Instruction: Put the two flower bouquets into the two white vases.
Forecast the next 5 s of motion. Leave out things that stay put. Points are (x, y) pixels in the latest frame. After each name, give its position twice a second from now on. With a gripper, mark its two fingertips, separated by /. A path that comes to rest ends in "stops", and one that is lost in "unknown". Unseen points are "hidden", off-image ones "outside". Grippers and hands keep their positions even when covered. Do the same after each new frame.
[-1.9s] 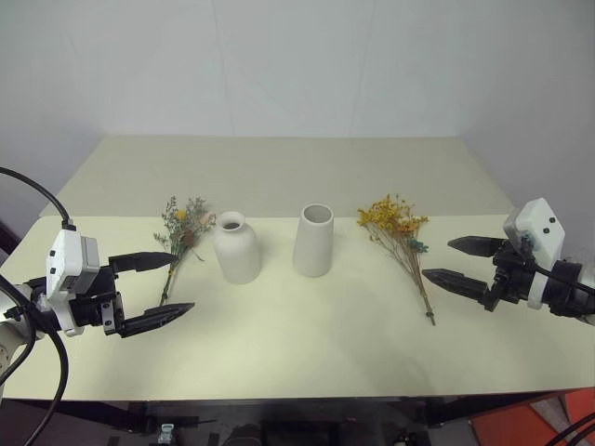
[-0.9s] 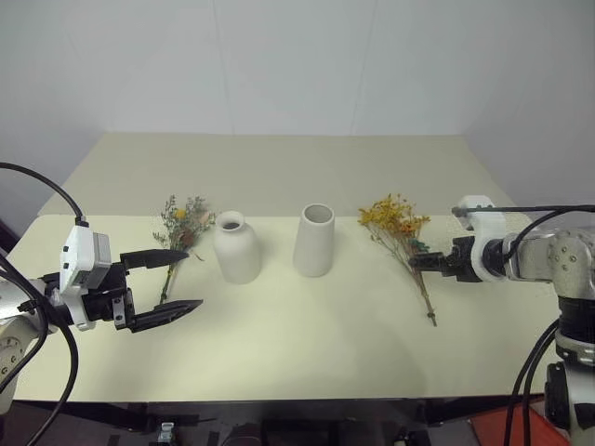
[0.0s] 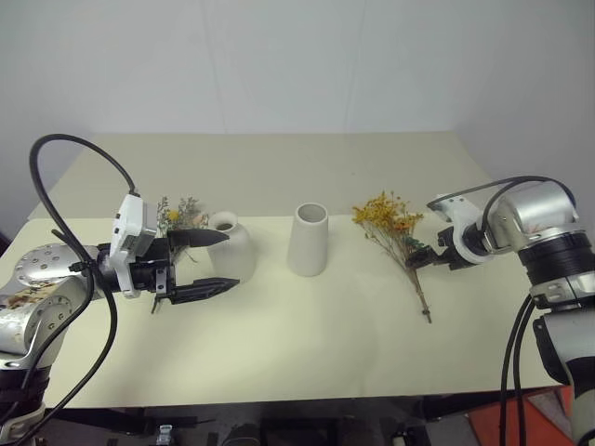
yellow flower bouquet: (399, 241) (399, 241) (395, 238) (394, 228) (400, 170) (408, 66) (375, 49) (327, 75) (316, 88) (308, 112) (299, 147)
left gripper: (229, 237)/(240, 281) (233, 245)/(243, 289) (229, 246)/(239, 290) (242, 213)/(254, 252) (258, 193)/(269, 227) (273, 194)/(281, 224) (275, 190)/(282, 221) stops
right gripper: (413, 252)/(405, 264) (411, 267)/(399, 282) (415, 280)/(409, 284) (417, 266)/(412, 272) (408, 223)/(404, 227) (381, 143)/(377, 146) (342, 136)/(338, 139) (308, 167)/(304, 170) (301, 178)/(297, 181) (304, 185)/(293, 192) (311, 189)/(290, 202)

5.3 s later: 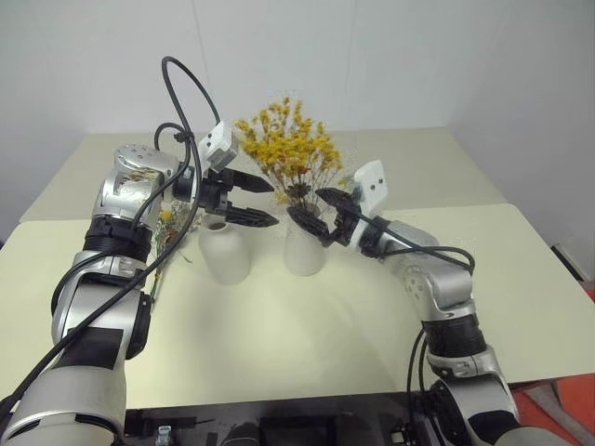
green bouquet with pine cone: (178, 241) (178, 241) (178, 241) (178, 241) (178, 241) (178, 241) (178, 241) (179, 240) (179, 202) (182, 138) (196, 77)
left gripper: (274, 190)/(278, 222) (258, 192)/(264, 225) (239, 193)/(245, 227) (210, 203)/(225, 235) (184, 225)/(201, 244) (176, 243)/(182, 253) (168, 257)/(181, 270) (165, 265)/(173, 272) (163, 236)/(167, 239) (169, 186)/(174, 190) (200, 145)/(203, 148)
right gripper: (315, 191)/(287, 209) (339, 201)/(311, 221) (364, 211)/(339, 236) (360, 214)/(340, 247) (323, 213)/(310, 253) (308, 216)/(294, 256) (302, 214)/(289, 253) (303, 213)/(289, 251) (307, 211)/(291, 249) (294, 214)/(277, 252) (276, 221)/(254, 254)

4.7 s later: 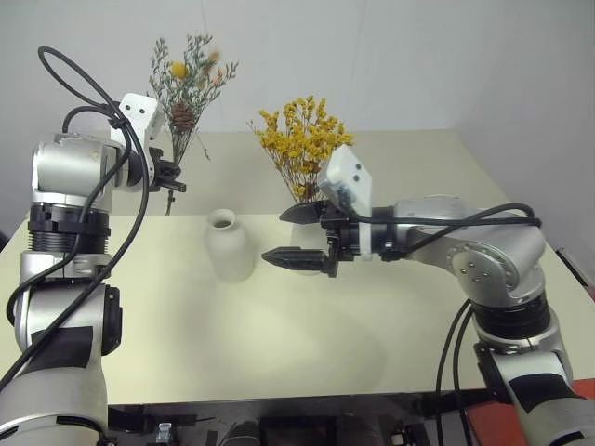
green bouquet with pine cone: (185, 111) (204, 54) (220, 69) (246, 88) (254, 95) (249, 92) (238, 94) (232, 119) (229, 145) (228, 171) (223, 188)
left gripper: (176, 168)/(180, 172) (216, 129)/(218, 133) (233, 145)/(238, 149) (241, 169)/(246, 173) (243, 177)/(248, 180) (241, 174)/(245, 177) (231, 174)/(236, 177) (224, 189)/(229, 193) (223, 208)/(228, 212) (212, 204)/(229, 216) (201, 200)/(233, 221)
right gripper: (279, 217)/(261, 256) (273, 224)/(249, 254) (277, 222)/(253, 250) (284, 222)/(260, 250) (289, 223)/(266, 251) (291, 224)/(269, 253) stops

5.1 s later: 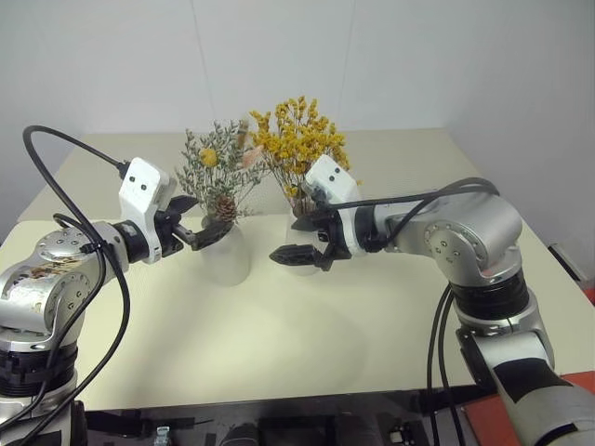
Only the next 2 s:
left gripper: (199, 200)/(233, 222) (175, 204)/(209, 229) (185, 201)/(218, 234) (184, 211)/(211, 247) (167, 218)/(189, 254)
right gripper: (291, 227)/(269, 256) (291, 228)/(270, 256) (314, 219)/(291, 248) (348, 226)/(325, 255) (383, 228)/(359, 256)

